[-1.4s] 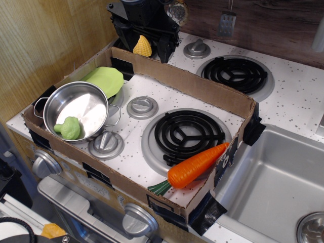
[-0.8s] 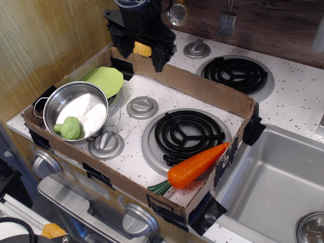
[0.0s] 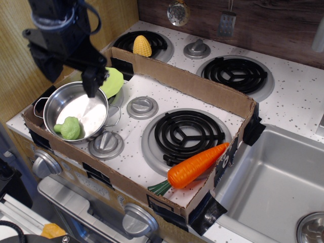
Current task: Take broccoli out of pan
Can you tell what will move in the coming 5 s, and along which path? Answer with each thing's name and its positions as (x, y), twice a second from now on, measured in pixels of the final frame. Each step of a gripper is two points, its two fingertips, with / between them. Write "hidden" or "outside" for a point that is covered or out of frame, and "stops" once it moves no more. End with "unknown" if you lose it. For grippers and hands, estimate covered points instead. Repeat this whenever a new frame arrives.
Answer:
green toy broccoli: (68, 128) (68, 128) (68, 128) (68, 128) (68, 129) (67, 130) (66, 130) (60, 109) (83, 79) (139, 78) (149, 88)
black robot gripper: (53, 82)/(92, 97) (50, 97)/(88, 111) (48, 113)/(84, 126) (49, 123)/(83, 134) (51, 128)/(84, 137) (52, 131)/(81, 139) (54, 132)/(77, 139) (50, 111)/(70, 117) (72, 78)/(95, 87) (127, 77)/(152, 86) (131, 82)/(162, 93)

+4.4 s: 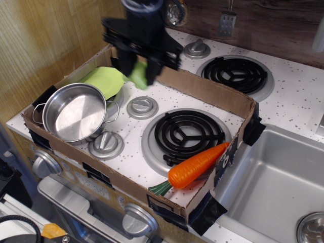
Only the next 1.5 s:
green toy broccoli: (137, 75) (147, 86) (156, 97) (166, 107)
black robot gripper: (126, 75)/(150, 85) (130, 81)/(160, 92) (135, 86)/(170, 98) (139, 92)/(180, 105)

